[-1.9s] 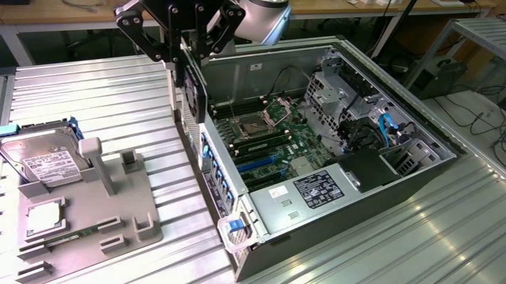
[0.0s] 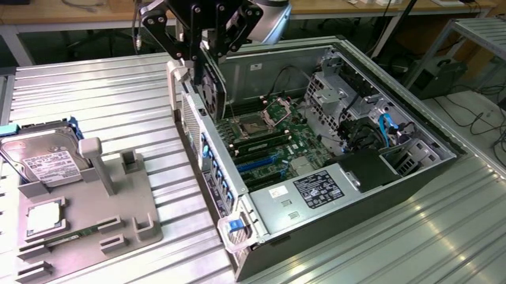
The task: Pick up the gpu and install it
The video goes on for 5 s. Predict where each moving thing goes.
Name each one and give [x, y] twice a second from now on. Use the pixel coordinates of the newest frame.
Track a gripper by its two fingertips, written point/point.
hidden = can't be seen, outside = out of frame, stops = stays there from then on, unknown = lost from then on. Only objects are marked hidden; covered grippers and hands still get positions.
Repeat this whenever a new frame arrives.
graphics card with fan: [210, 79] [214, 78] [218, 78] [223, 77] [228, 77] [234, 76] [239, 75] [244, 74] [250, 73] [256, 73] [261, 71]
gripper: [210, 78]/[197, 81] [215, 78]/[202, 80] [221, 77]/[209, 80] [224, 77]/[212, 79] [228, 77]/[216, 79] [233, 76]/[222, 78] [238, 75]/[226, 78] [245, 75]/[233, 77] [250, 74]/[239, 76] [256, 73]/[245, 75] [261, 73]/[250, 75]

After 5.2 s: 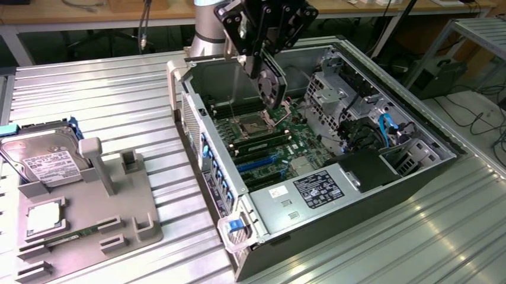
graphics card with fan: [263, 71] [270, 70] [275, 69] [280, 68] [286, 67] [293, 66] [300, 65] [309, 63] [315, 62] [319, 61] [319, 61]
gripper: [263, 72]/[252, 75] [268, 72]/[258, 74] [276, 71]/[266, 73] [281, 70]/[271, 72] [286, 70]/[277, 72] [295, 68]/[285, 70] [301, 67]/[292, 69] [313, 66]/[304, 67] [321, 64]/[313, 66] stops

